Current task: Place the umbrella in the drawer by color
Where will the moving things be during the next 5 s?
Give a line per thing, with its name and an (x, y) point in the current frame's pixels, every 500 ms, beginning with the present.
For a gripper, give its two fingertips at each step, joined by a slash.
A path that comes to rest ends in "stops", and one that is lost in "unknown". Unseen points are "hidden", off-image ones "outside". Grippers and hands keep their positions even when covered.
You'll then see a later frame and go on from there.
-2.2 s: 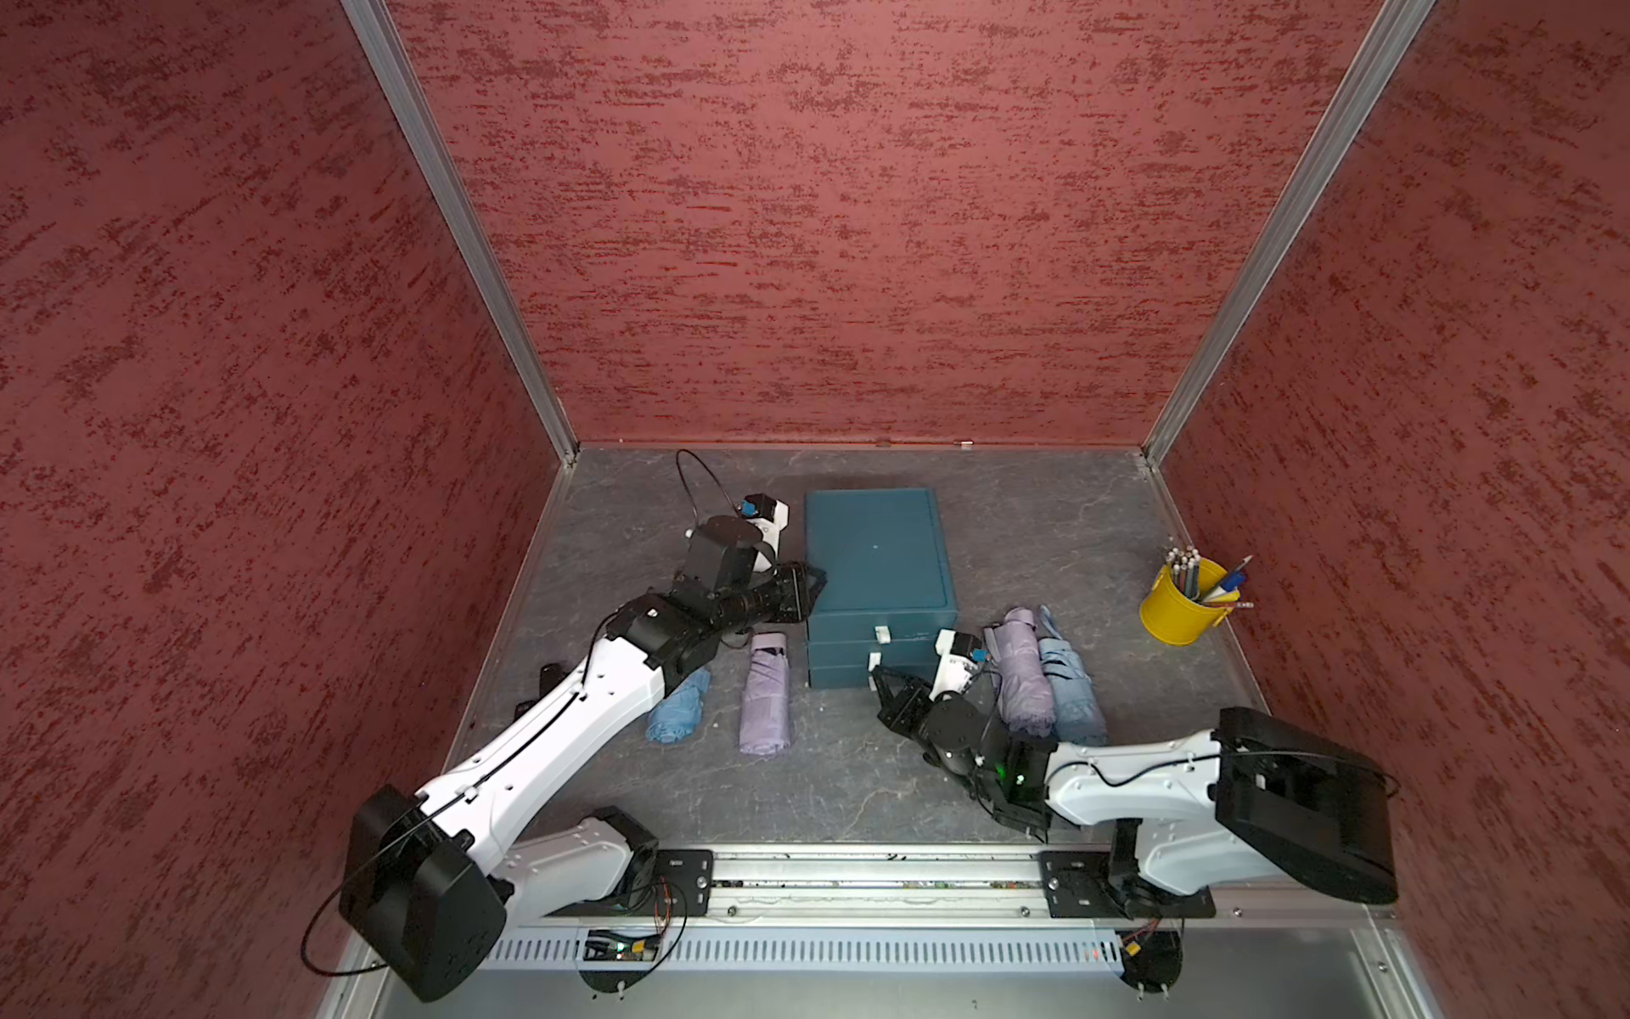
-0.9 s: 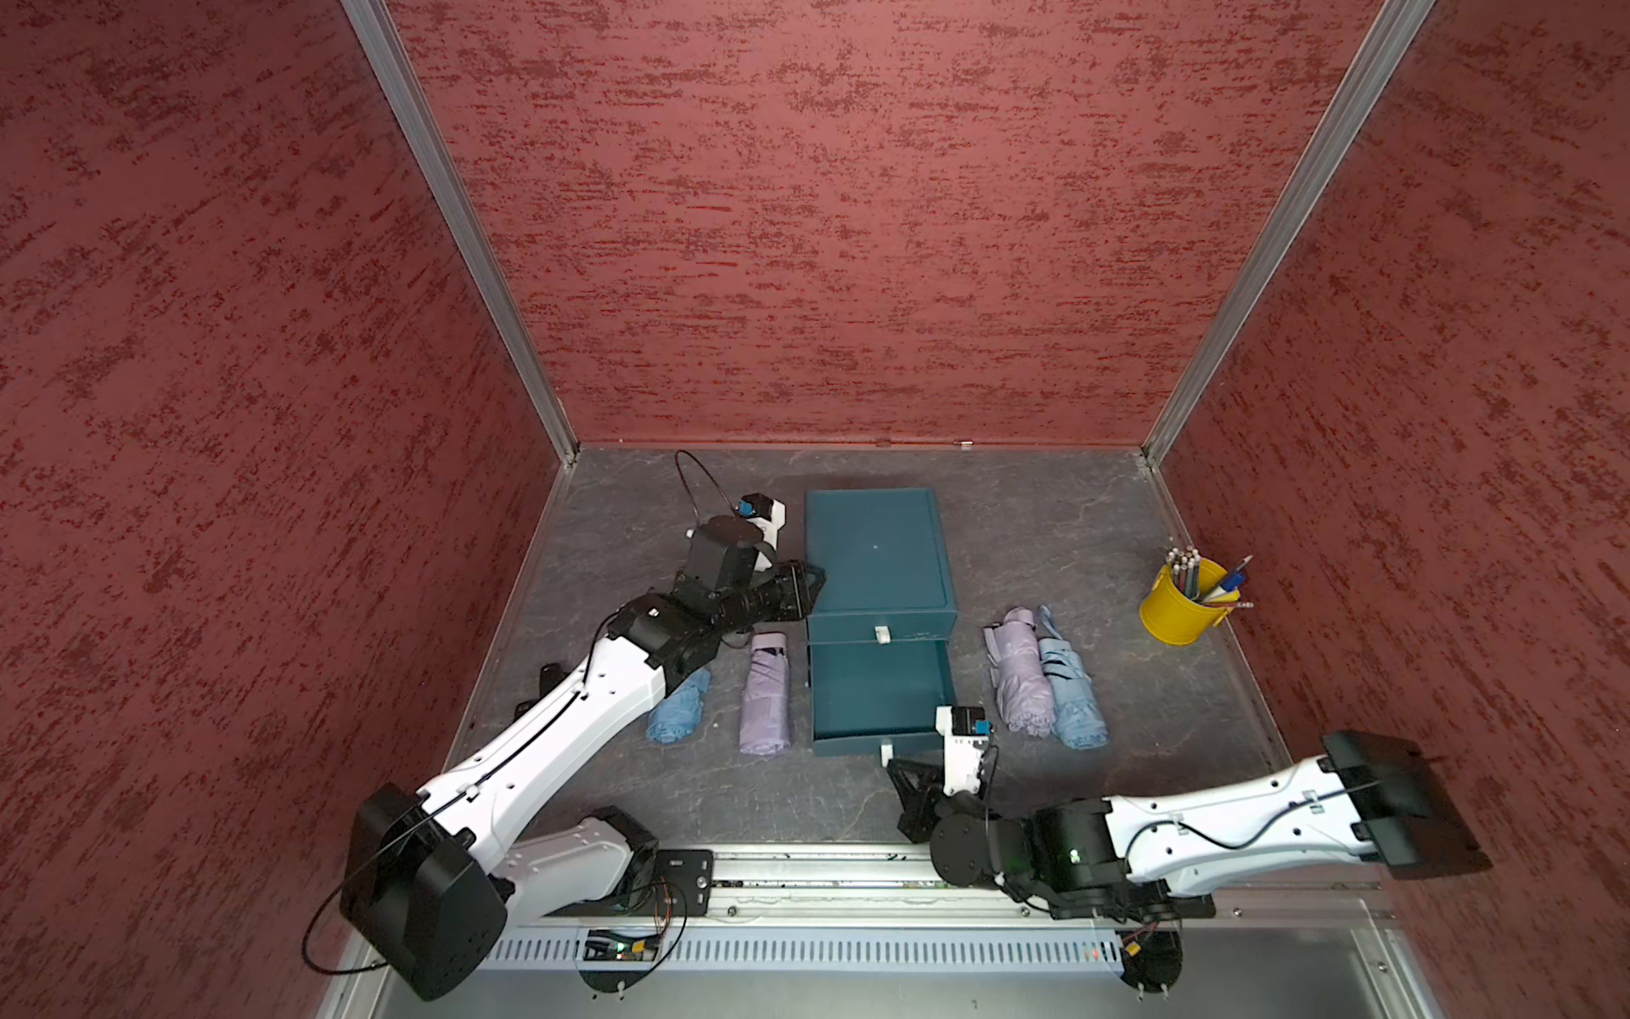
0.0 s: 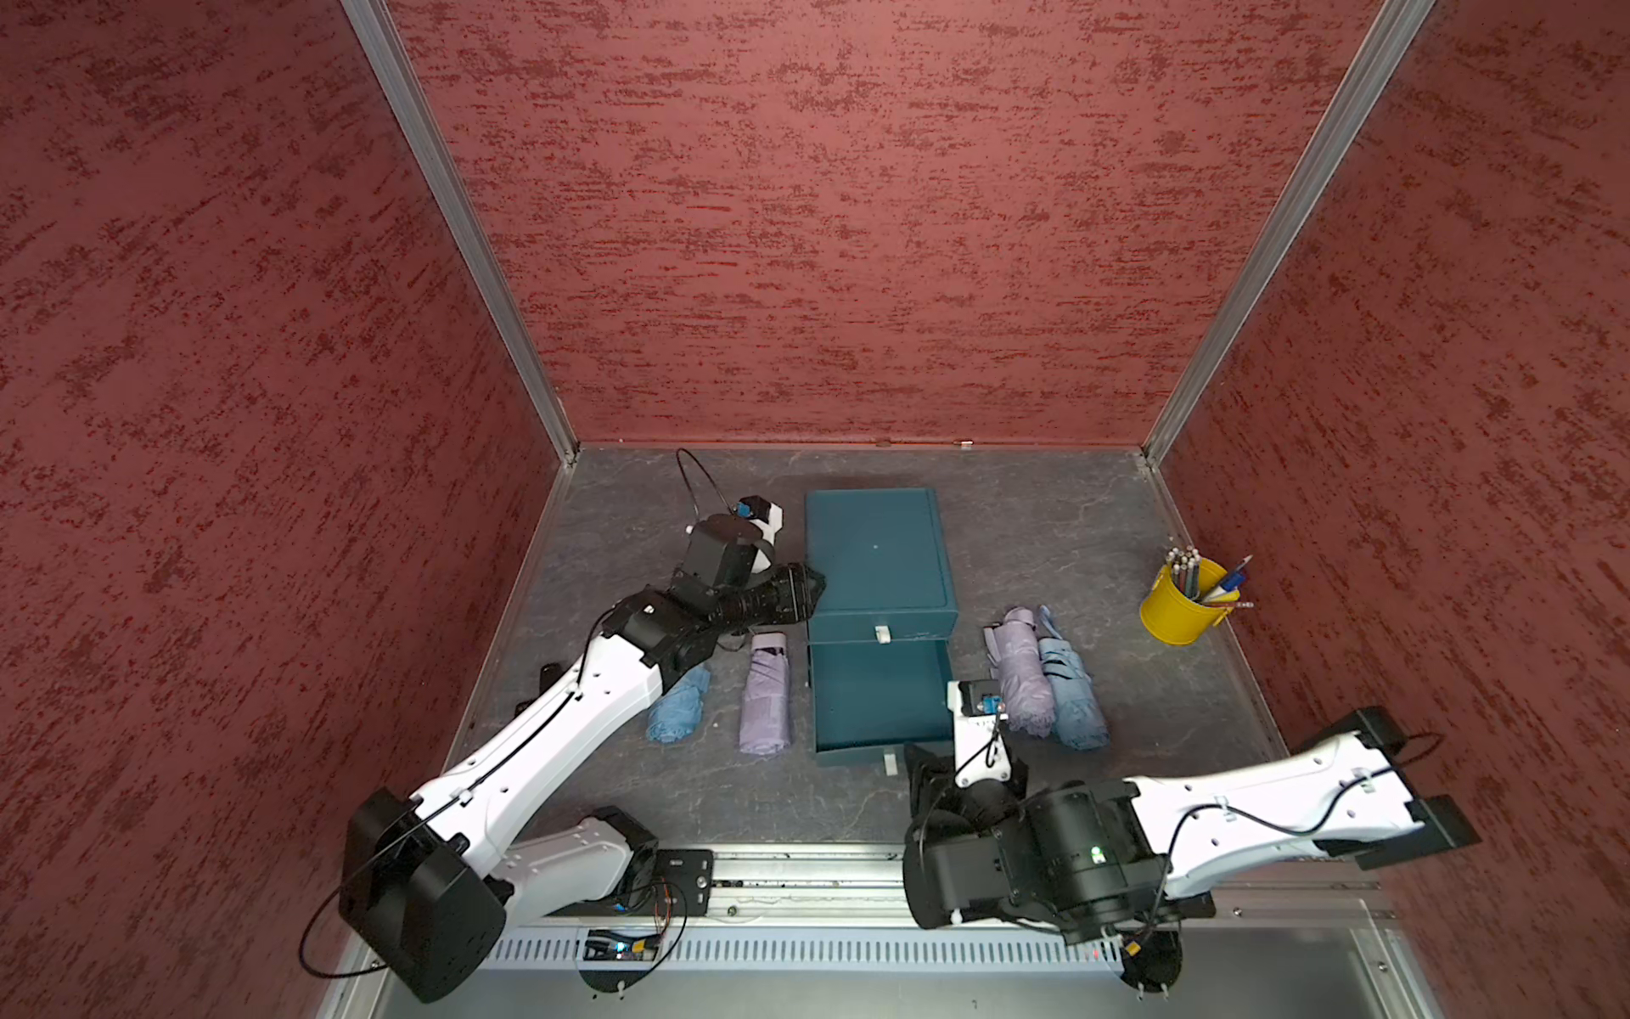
crumpled lilac umbrella: (1021, 673) (1021, 673) (1021, 673) (1021, 673) (1019, 661) (998, 617) (887, 584) (859, 601) (844, 604) (842, 610) (825, 596)
robot's left gripper: (792, 583)/(823, 581) (777, 567)/(810, 564) (772, 612)/(800, 610) (782, 610)/(809, 609) (775, 615)/(802, 614) (777, 616)/(813, 617) (836, 608)/(868, 628) (835, 592)/(865, 602) (829, 588)/(847, 590) (829, 595)/(834, 593) (810, 583)/(811, 580)
robot's right gripper: (906, 748)/(953, 741) (1017, 673)/(1067, 683) (999, 689)/(1043, 698) (1007, 683)/(1047, 691) (1023, 683)/(1025, 683) (1023, 604)/(1026, 604) (906, 621)/(909, 620) (875, 640)/(878, 639) (859, 643)/(862, 642) (840, 646)/(888, 632) (823, 659)/(856, 652)

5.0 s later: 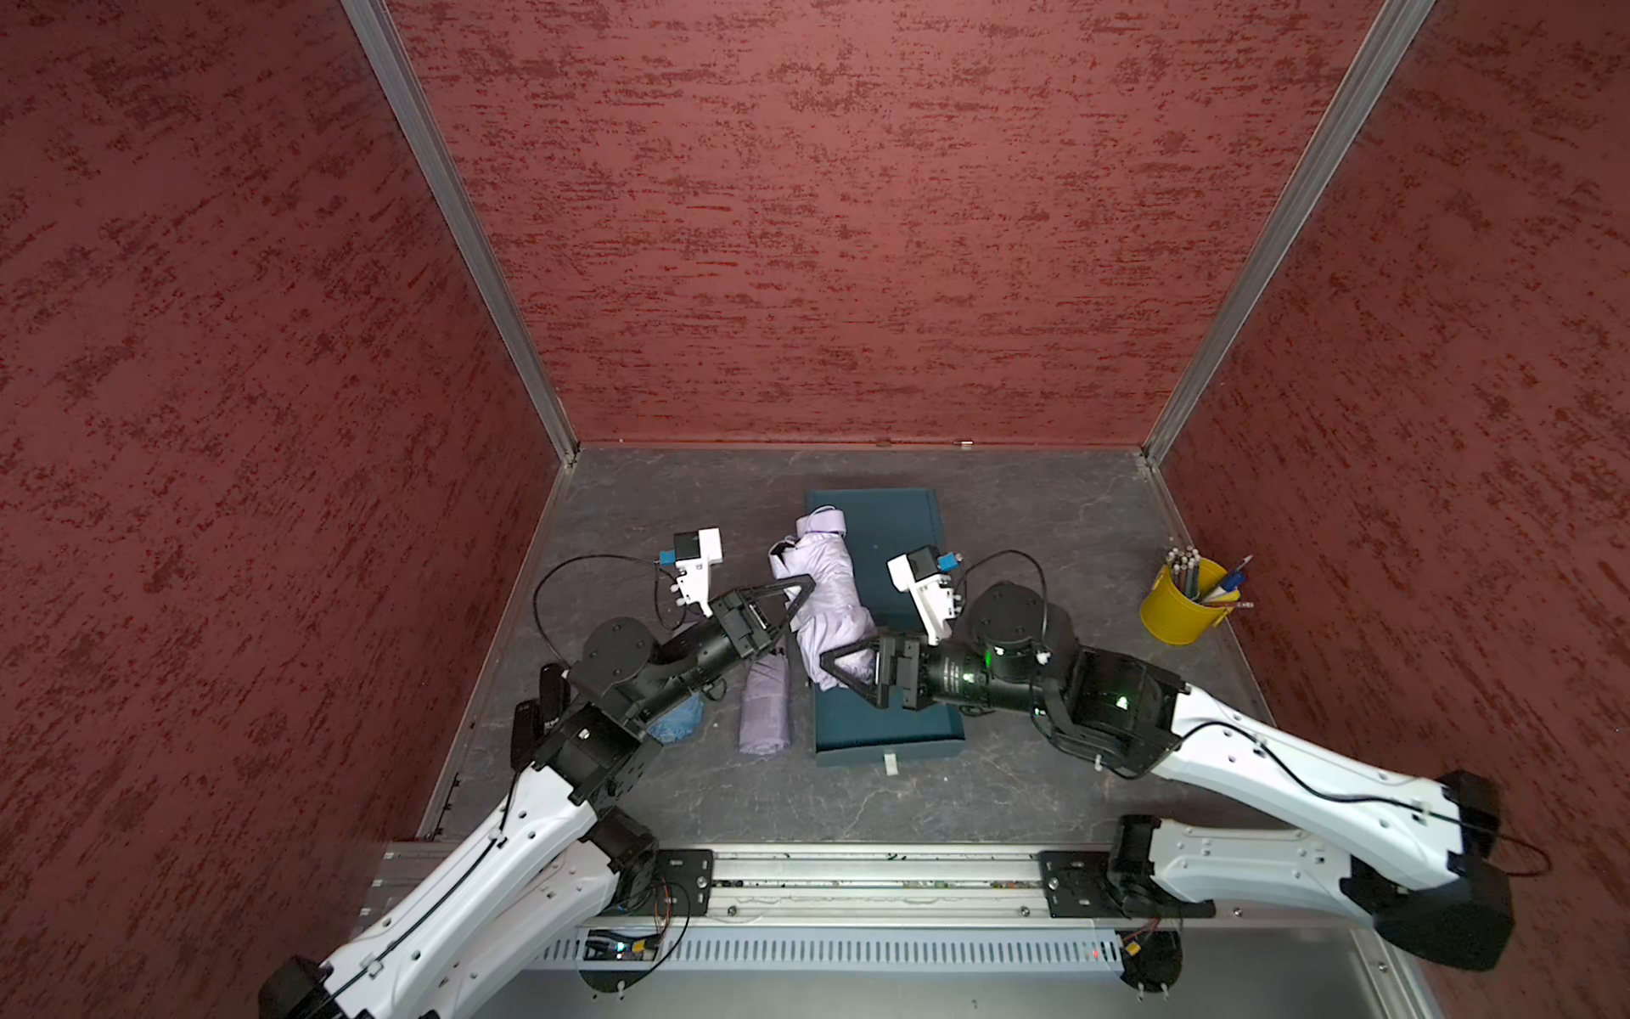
crumpled lilac umbrella: (825, 596) (828, 601) (871, 641) (873, 709) (856, 728) (842, 711) (833, 699) (837, 693) (845, 685) stops
robot's left gripper: (810, 583)/(811, 580) (804, 590)/(808, 584) (763, 556)/(800, 543) (794, 583)/(834, 577) (798, 592)/(835, 589) (805, 592)/(837, 592) (804, 592)/(834, 593) (806, 592)/(834, 593) (806, 592)/(834, 592) (799, 597)/(830, 595) (766, 610)/(804, 605)
robot's right gripper: (823, 659)/(856, 652) (838, 654)/(844, 653) (887, 696)/(896, 695) (903, 772)/(912, 770) (872, 756)/(882, 756) (846, 732)/(856, 734) (833, 719)/(844, 724) (838, 707)/(852, 713) (824, 694)/(860, 708) (870, 704)/(877, 705) (862, 700)/(896, 702)

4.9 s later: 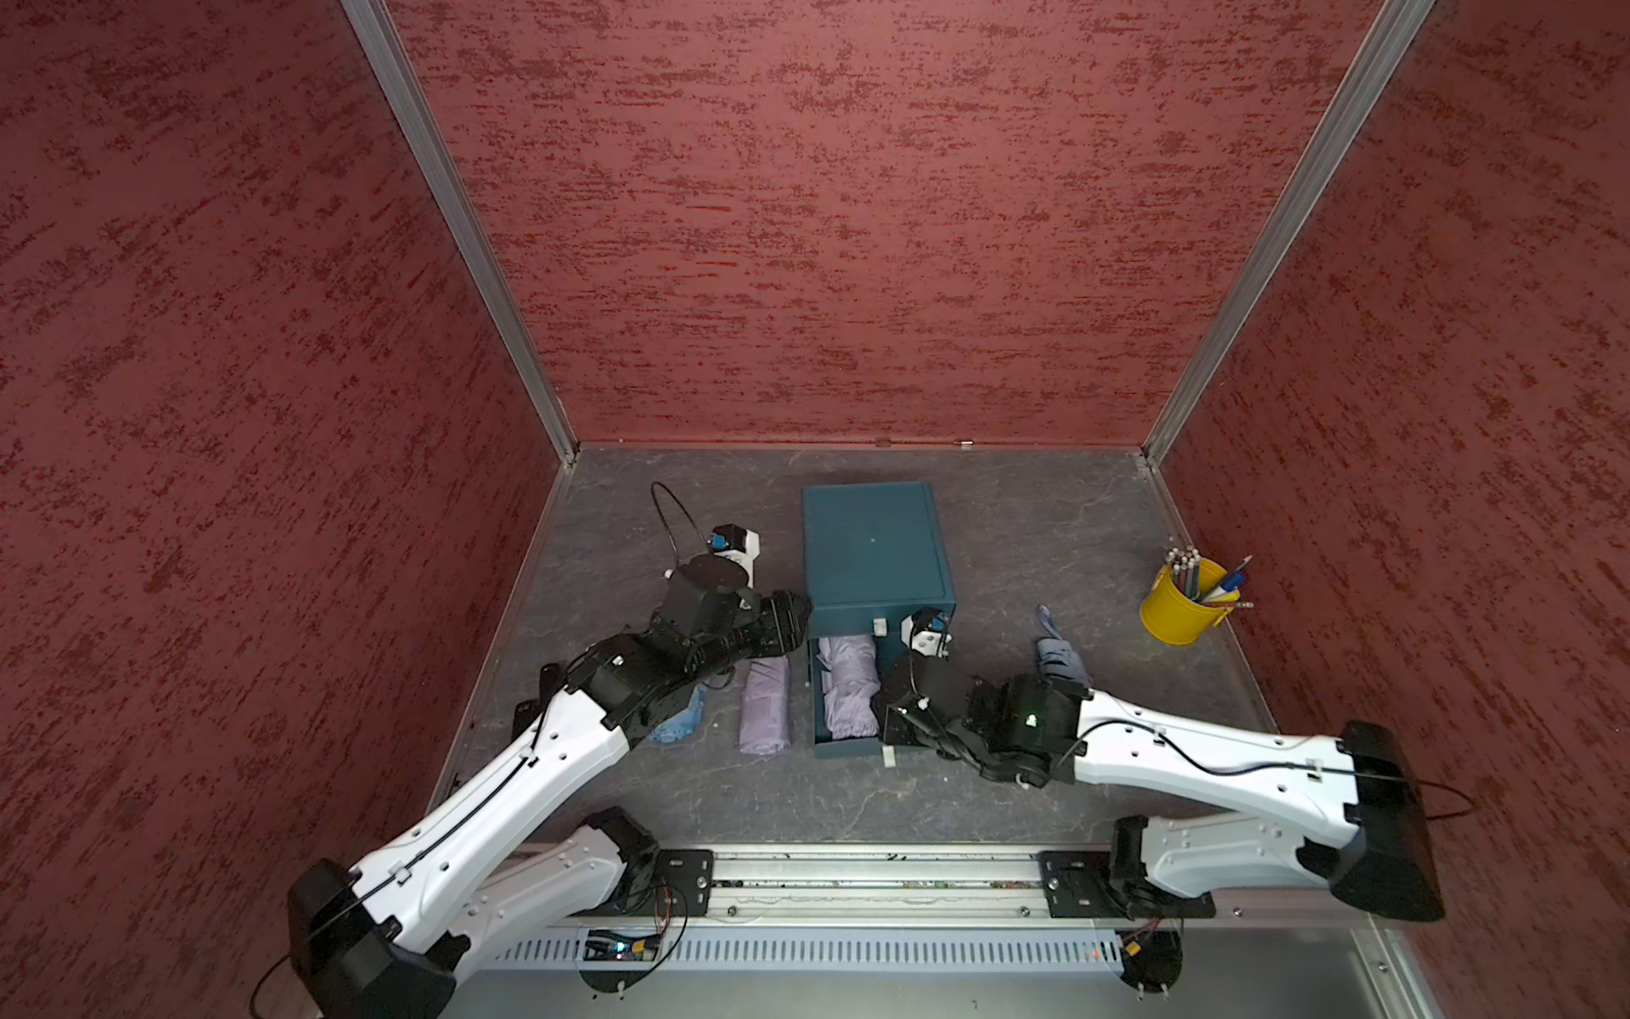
neatly rolled lilac umbrella: (764, 693) (764, 693) (764, 693) (764, 693) (764, 693) (759, 682) (752, 666) (747, 655) stops
robot's left gripper: (772, 607)/(809, 603) (746, 623)/(785, 614) (746, 705)/(776, 698) (730, 689)/(751, 682) (747, 674)/(769, 665) (753, 671)/(762, 668) (751, 656)/(751, 656) (722, 619)/(722, 619) stops
robot's right gripper: (871, 702)/(889, 703) (860, 723)/(905, 719) (860, 719)/(898, 712) (859, 721)/(894, 714) (856, 728)/(890, 719) (854, 728)/(889, 719) (848, 730)/(885, 719) (771, 727)/(832, 697) (736, 719)/(785, 688) (724, 704)/(765, 681) (731, 697)/(733, 696)

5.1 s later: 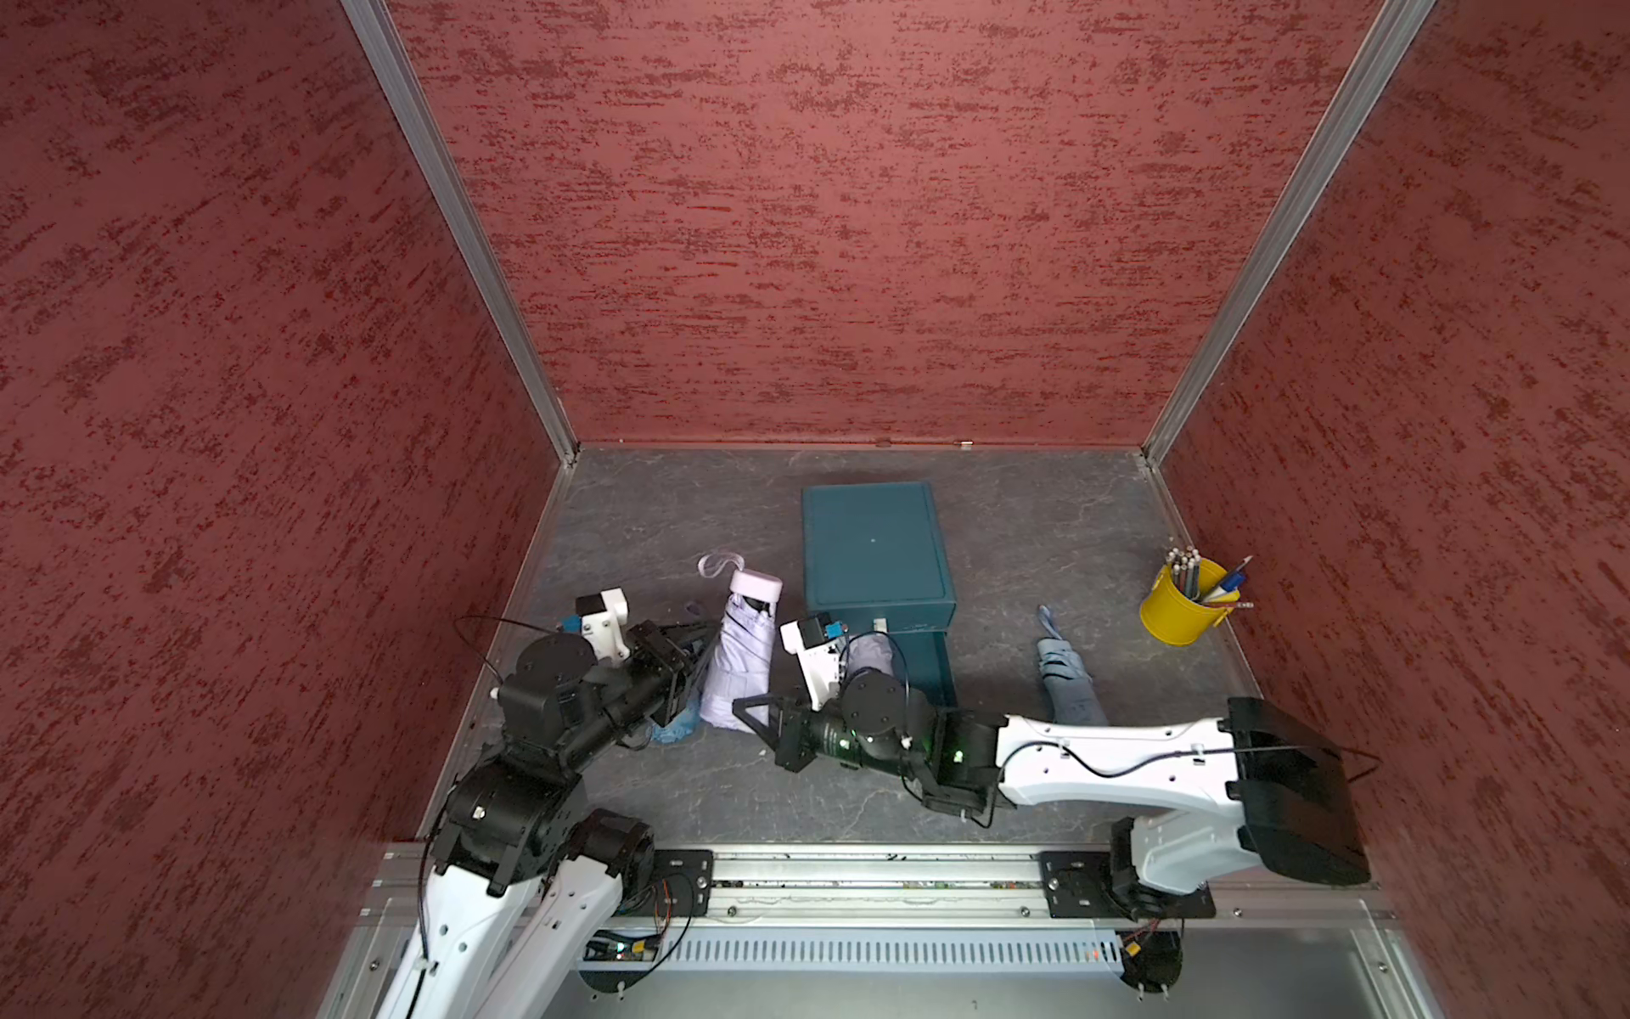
neatly rolled lilac umbrella: (741, 650) (860, 683) (907, 745) (903, 727) (906, 717) (907, 710) (907, 702) (907, 696) (905, 695) (902, 684) (904, 681)
robot's left gripper: (717, 625)/(718, 621) (736, 606)/(760, 589) (786, 601)/(829, 594) (792, 597)/(837, 592) (791, 592)/(834, 588) (798, 583)/(835, 579) stops
robot's right gripper: (739, 700)/(743, 698) (858, 733)/(864, 732) (916, 802)/(922, 803) (896, 768)/(902, 771) (902, 722)/(926, 735) (891, 747)/(923, 753) (919, 744)/(920, 744) (918, 723)/(933, 722) (907, 723)/(930, 721) (910, 700)/(919, 699) (898, 701)/(932, 693)

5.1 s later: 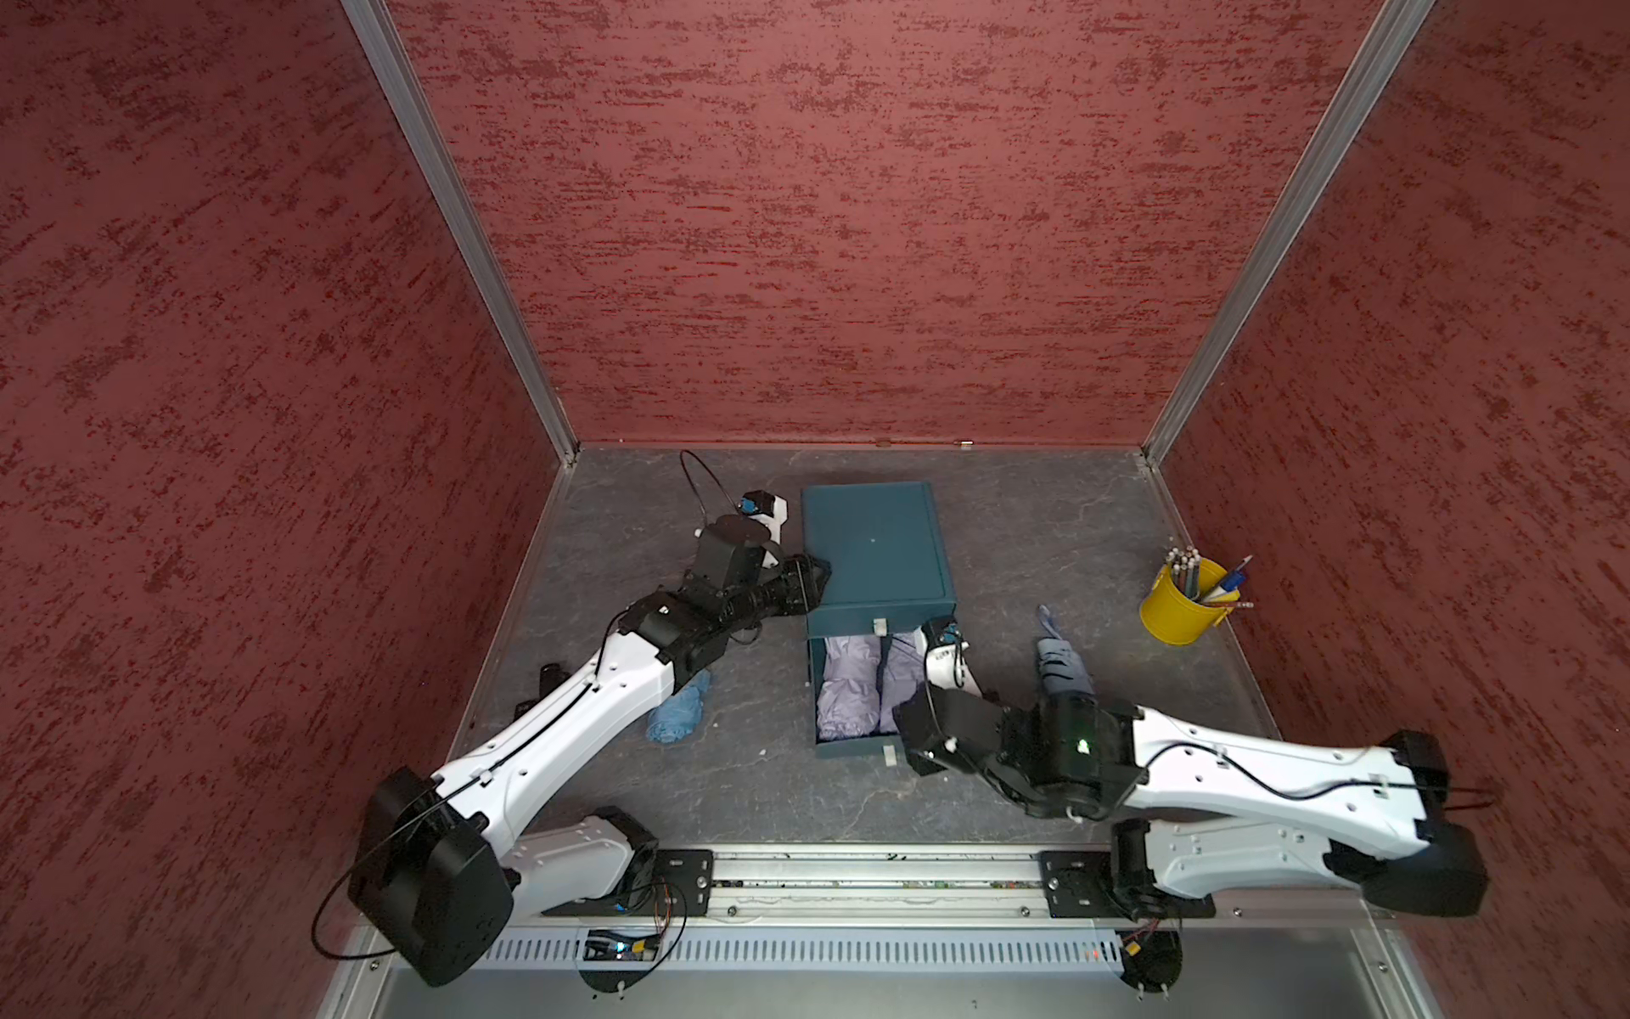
teal middle drawer: (884, 693) (884, 693) (884, 693) (881, 687) (879, 668) (879, 649) stops
crumpled lilac umbrella: (848, 683) (848, 683) (848, 682) (845, 676) (843, 652) (843, 632) hidden hidden hidden hidden hidden
neatly rolled lilac umbrella: (904, 680) (909, 680) (909, 680) (904, 674) (901, 650) (899, 632) hidden hidden hidden hidden hidden
robot's right gripper: (894, 715)/(930, 704) (870, 798)/(907, 777) (866, 792)/(901, 778) (852, 758)/(887, 746) (849, 713)/(884, 704) (863, 659)/(898, 659) (858, 652)/(899, 654) (865, 646)/(913, 648) (863, 651)/(899, 648) (878, 694)/(910, 703) (871, 675)/(884, 685)

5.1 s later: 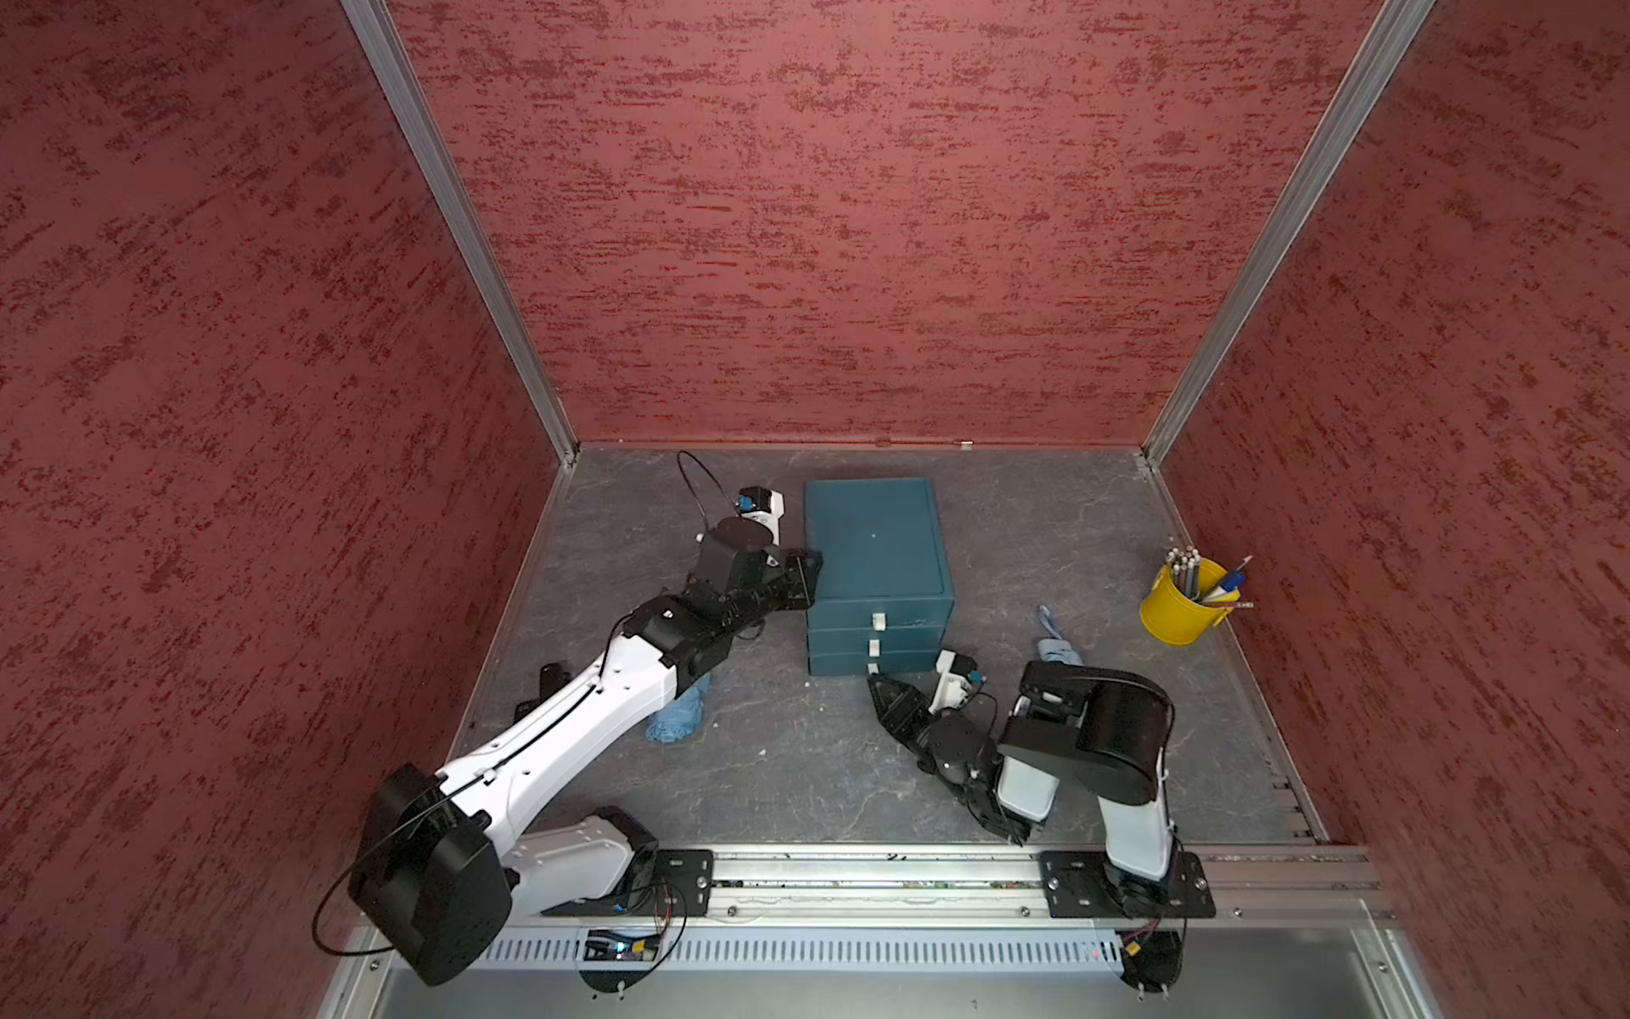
teal bottom drawer: (874, 665) (874, 665) (874, 665) (874, 665) (874, 665) (873, 666) (868, 676) (870, 705) (874, 719) stops
robot's left gripper: (806, 565)/(822, 564) (806, 566)/(821, 564) (805, 575)/(823, 573) (804, 577)/(822, 574) (804, 578)/(820, 574) (802, 578)/(818, 575) (800, 578)/(815, 574) (798, 578)/(812, 574) (799, 579)/(811, 574) (797, 581)/(813, 575) (781, 601)/(809, 591)
robot's right gripper: (875, 674)/(885, 684) (877, 673)/(883, 678) (876, 672)/(885, 678) (873, 670)/(884, 679) (870, 671)/(882, 681) (874, 676)/(874, 676) (866, 697)/(867, 697) (880, 768)/(880, 768) (881, 787)/(882, 787) (867, 799)/(895, 797) (965, 723)/(1026, 730)

